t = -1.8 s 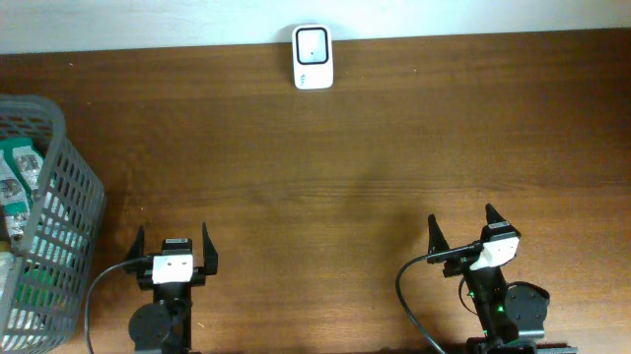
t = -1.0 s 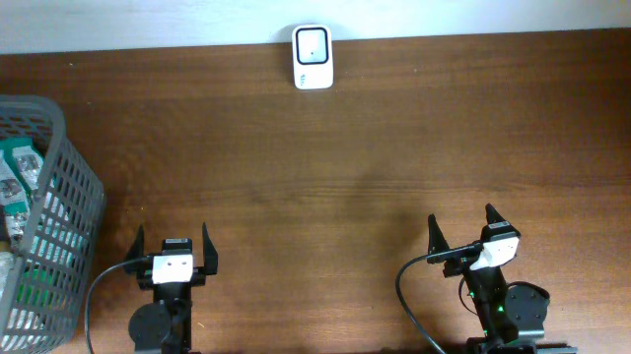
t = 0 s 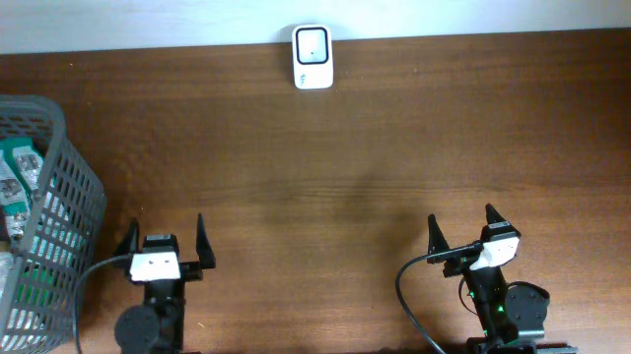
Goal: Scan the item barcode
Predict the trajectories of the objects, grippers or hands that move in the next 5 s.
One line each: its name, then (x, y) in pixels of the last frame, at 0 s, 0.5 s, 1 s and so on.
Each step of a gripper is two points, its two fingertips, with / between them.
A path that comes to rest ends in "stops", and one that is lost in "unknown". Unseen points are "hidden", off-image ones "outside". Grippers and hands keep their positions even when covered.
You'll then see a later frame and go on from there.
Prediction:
green and white flat package: (14, 189) (14, 189) (14, 189) (14, 189) (14, 189) hidden (223, 120) (248, 145) (291, 186) (308, 203) (308, 203)
robot's left gripper: (138, 219)/(197, 215) (150, 150)/(208, 154) outside/(43, 122) outside/(31, 185) (29, 211)/(63, 196) outside (92, 56)/(92, 56) (311, 164)/(311, 164) (246, 101)/(300, 86) outside (15, 305)/(42, 257)

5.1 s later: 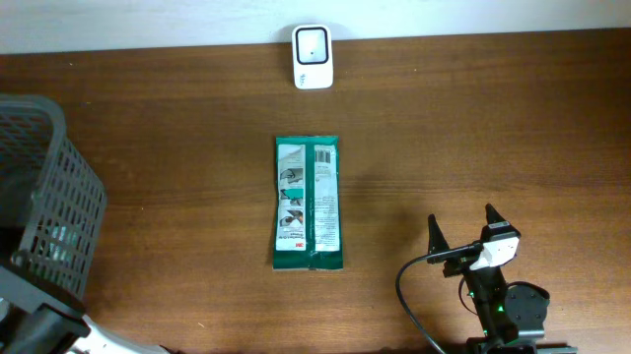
jar with green lid: hidden hidden (4, 246) hidden hidden (370, 181) stops
small mint green pouch: (53, 244) (53, 244) (53, 244) hidden hidden (53, 244) (53, 244) (53, 244) (54, 231) (56, 165) (59, 100)
robot's left gripper: (23, 307)/(49, 261) (35, 306)/(53, 275) outside (118, 76)/(156, 55) (354, 153)/(383, 158) (337, 124)/(387, 130) outside/(18, 46) (15, 245)/(35, 211) (48, 264)/(60, 243) (57, 252)/(57, 252) outside

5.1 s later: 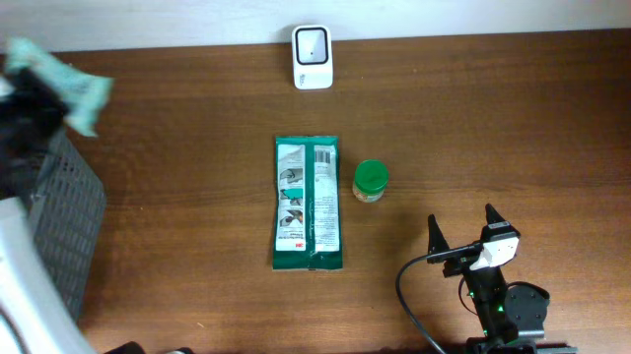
small mint green pouch: (59, 87) (174, 131) (243, 157) stops
white tube with gold cap: hidden hidden (12, 293) hidden (12, 293) hidden hidden (88, 220) (196, 230) (219, 264) (219, 264)
robot's left gripper: (46, 97)/(46, 97) (244, 160)/(244, 160) (215, 134)/(245, 132) outside outside/(13, 272) (9, 305)/(28, 283) (19, 292)/(19, 292) outside (178, 125)/(178, 125) (10, 108)/(45, 88) outside

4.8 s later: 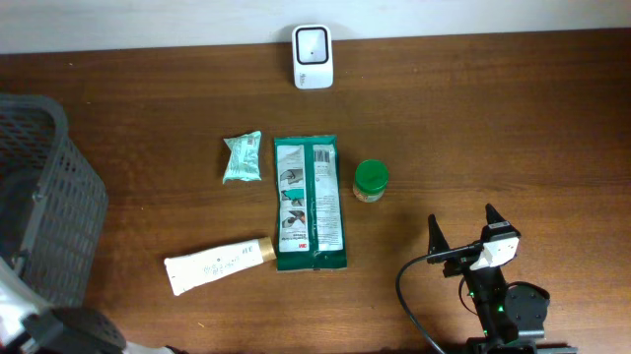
small orange packet: hidden hidden hidden hidden (252, 161) (254, 183) (257, 200) stops
robot's left gripper: outside outside outside (3, 215)/(3, 215) (215, 105)/(215, 105) (256, 193)/(256, 193) (236, 182)/(278, 185) (169, 130)/(221, 128) (137, 128)/(190, 122) stops
robot's right gripper: (434, 217)/(484, 207) (433, 217)/(484, 207) (434, 217)/(484, 207) (433, 217)/(484, 207) (433, 217)/(484, 207) (433, 217)/(484, 207) (433, 217)/(484, 207) (440, 215)/(493, 207) (398, 203)/(433, 176) (309, 218)/(335, 197) (346, 165)/(389, 164)

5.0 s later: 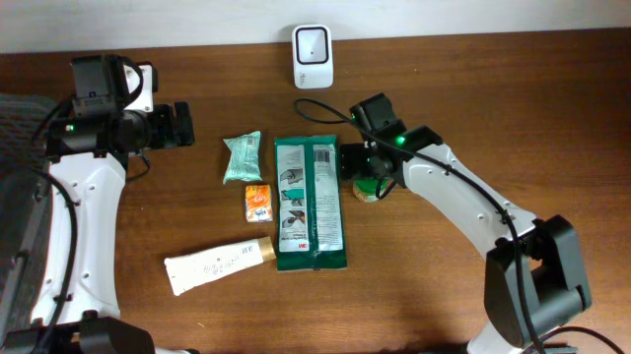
jar with green lid: (370, 181) (366, 179) (367, 181) (365, 183) (315, 148) (361, 140) (384, 143) (384, 143) (374, 137) (354, 136) (334, 135)
robot's right gripper: (346, 165)/(389, 164) (355, 184)/(385, 180) (348, 157)/(389, 166) (354, 176)/(377, 178) (325, 147)/(326, 141) (342, 143)/(352, 131) (366, 134)/(383, 124) (368, 146)/(402, 129) (361, 122)/(402, 115) (365, 140)/(397, 132) (342, 133)/(357, 127)

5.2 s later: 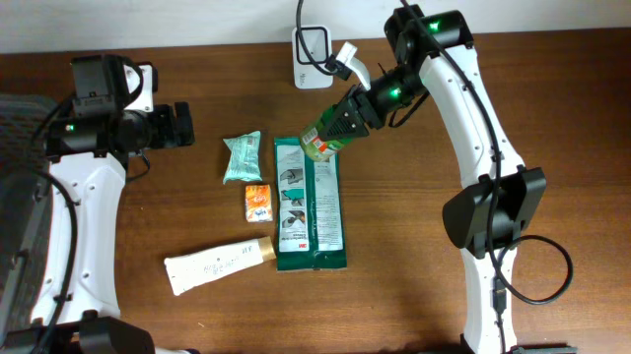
jar with green lid: (326, 135) (315, 114) hidden hidden hidden (385, 98) (494, 115) (529, 133) stops
robot's right gripper: (323, 134)/(327, 124) (319, 118)/(316, 102) (291, 124)/(298, 101) (316, 17)/outside (317, 36)/(311, 16) (353, 69)/(359, 44) (494, 110)/(511, 101) (508, 138)/(541, 126) (534, 96)/(576, 88) (362, 115)/(399, 116) (312, 191)/(345, 192)

